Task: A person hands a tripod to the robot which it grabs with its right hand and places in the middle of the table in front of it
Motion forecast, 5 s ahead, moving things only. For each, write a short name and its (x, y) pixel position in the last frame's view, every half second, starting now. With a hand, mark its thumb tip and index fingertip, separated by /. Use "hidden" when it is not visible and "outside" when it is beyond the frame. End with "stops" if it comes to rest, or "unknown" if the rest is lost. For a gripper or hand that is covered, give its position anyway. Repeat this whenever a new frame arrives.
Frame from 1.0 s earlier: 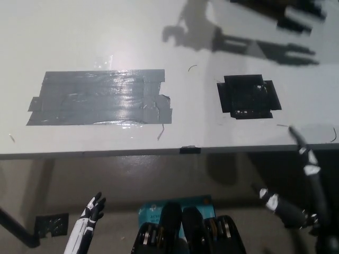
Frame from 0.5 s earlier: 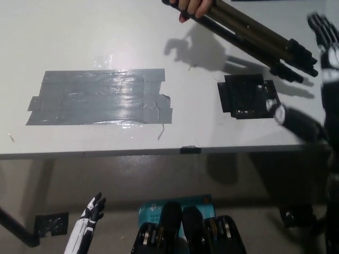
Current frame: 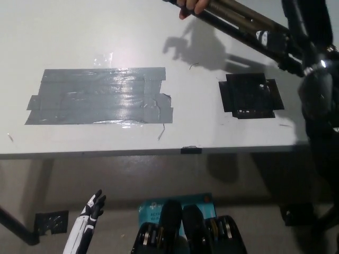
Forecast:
folded bronze and black tripod: (239, 23) (246, 10) (248, 7) (245, 22) (250, 29) (247, 21) (245, 42) (257, 74) (259, 89) stops
left robot hand: (101, 190)/(105, 196) (103, 185)/(108, 190) (105, 184)/(110, 190) (107, 184)/(111, 189) (107, 183)/(111, 189) (107, 180)/(112, 186) (108, 179)/(112, 185) (109, 175)/(113, 181) (110, 167)/(114, 173) (111, 165)/(114, 171) (110, 169)/(114, 175)
right robot hand: (257, 35)/(281, 0) (245, 25)/(252, 0) (219, 12)/(230, 0) (210, 26)/(218, 0) (224, 38)/(228, 5) (223, 30)/(223, 1) (220, 54)/(215, 21) (233, 88)/(225, 54) (235, 102)/(222, 64) (235, 73)/(225, 24) (240, 76)/(264, 21)
human hand: (182, 17)/(197, 12) (188, 12)/(201, 5) (189, 7)/(201, 0) (191, 23)/(206, 13) (208, 36)/(220, 32) outside outside outside outside outside outside

